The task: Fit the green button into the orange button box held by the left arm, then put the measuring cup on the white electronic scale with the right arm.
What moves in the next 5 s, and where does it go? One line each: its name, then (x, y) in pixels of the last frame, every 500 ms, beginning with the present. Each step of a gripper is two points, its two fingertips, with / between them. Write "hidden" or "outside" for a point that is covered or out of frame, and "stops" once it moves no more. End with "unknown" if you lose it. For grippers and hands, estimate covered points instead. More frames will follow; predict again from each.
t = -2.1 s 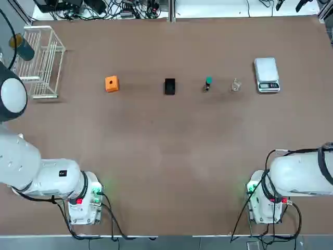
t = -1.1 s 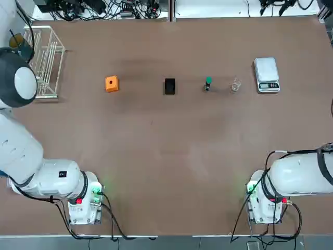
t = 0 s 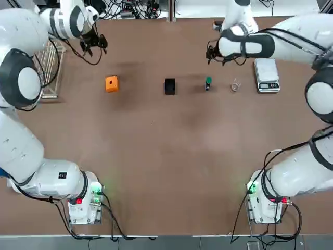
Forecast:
orange button box: (112, 84) (112, 84) (112, 84) (112, 84) (112, 84) (111, 84) (111, 84) (110, 84) (109, 77) (102, 52) (101, 41)
green push button: (208, 84) (208, 84) (208, 84) (208, 84) (208, 84) (209, 84) (209, 83) (209, 82) (207, 66) (189, 59) (175, 72)
left gripper: (92, 56)/(106, 53) (99, 70)/(114, 67) (104, 79)/(118, 77) (104, 81)/(119, 79) (104, 82)/(118, 80) (104, 83)/(118, 81) (104, 84)/(118, 82) (103, 84)/(117, 83) (101, 77)/(116, 75) (95, 53)/(110, 52) (94, 42)/(109, 41)
right gripper: (209, 64)/(223, 66) (204, 73)/(218, 75) (202, 78)/(215, 82) (203, 80)/(215, 83) (204, 81)/(214, 84) (205, 82)/(213, 84) (206, 82)/(212, 83) (206, 80)/(213, 82) (204, 63)/(211, 64) (186, 56)/(194, 57) (172, 69)/(179, 70)

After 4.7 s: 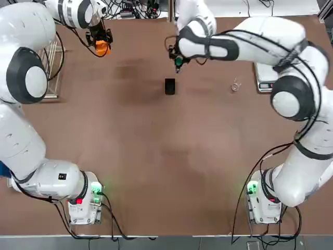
orange button box: (102, 47) (100, 37) (101, 37) (101, 36) (101, 36) (103, 35) (111, 33) (127, 40) (146, 49) (157, 60) (166, 69)
green push button: (178, 64) (173, 78) (172, 81) (170, 83) stops
left gripper: (95, 48)/(110, 46) (93, 39)/(109, 37) (93, 38)/(109, 36) (93, 37)/(109, 36) (94, 37)/(110, 35) (95, 36)/(111, 34) (103, 34)/(119, 33) (119, 41)/(136, 40) (138, 49)/(153, 49) (149, 60)/(164, 60) (159, 69)/(173, 69)
right gripper: (175, 61)/(183, 62) (170, 75)/(176, 76) (168, 77)/(175, 79) (167, 80)/(174, 81) (165, 82)/(172, 84) (163, 80)/(174, 83) (171, 60)/(185, 64) (203, 36)/(220, 39) (241, 13)/(262, 15) (282, 10)/(303, 11) (287, 7)/(309, 8)

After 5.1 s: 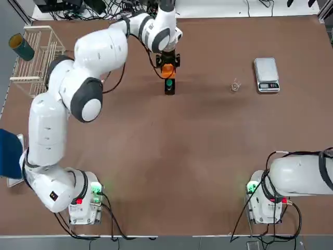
orange button box: (168, 71) (169, 74) (170, 76) (170, 76) (170, 77) (170, 78) (170, 80) stops
left gripper: (161, 70)/(175, 70) (162, 74)/(176, 74) (162, 76)/(176, 76) (163, 76)/(177, 76) (163, 76)/(177, 76) (163, 78)/(177, 78) (162, 79)/(176, 79) stops
right gripper: (288, 7)/(310, 7) (272, 24)/(290, 23) (248, 54)/(264, 55) (241, 63)/(256, 64) (234, 71)/(247, 73) (228, 78)/(240, 81) (229, 81)/(239, 83) (230, 83)/(238, 84) (231, 83)/(236, 84) stops

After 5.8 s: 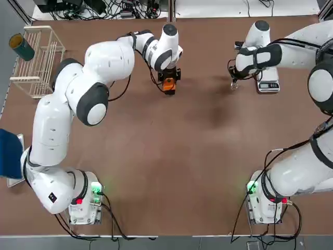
clear measuring cup: (235, 84) (249, 71) (264, 62) (268, 61) (268, 65) stops
right gripper: (233, 82)/(235, 83) (247, 69)/(250, 69) (263, 59)/(266, 60) (267, 59)/(270, 60) (267, 63)/(269, 64) (266, 64)/(269, 65) (264, 64)/(271, 64) (264, 62)/(273, 61) (267, 51)/(278, 48) (270, 34)/(285, 30) (273, 18)/(291, 14)

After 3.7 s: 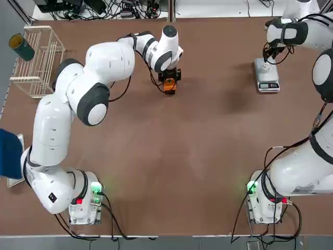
left gripper: (163, 84)/(176, 83) (163, 84)/(177, 83) (163, 84)/(177, 83) (163, 84)/(177, 83) (163, 83)/(177, 83) (163, 82)/(177, 82) (162, 81)/(177, 81) (162, 80)/(177, 80) (162, 78)/(176, 78) (165, 76)/(173, 76) (167, 77)/(171, 77)
right gripper: (265, 61)/(274, 59) (268, 44)/(281, 41) (272, 27)/(288, 23) (274, 15)/(292, 11) outside outside outside (285, 1)/(304, 2) (285, 1)/(306, 3) (289, 1)/(311, 3) (289, 2)/(310, 4)

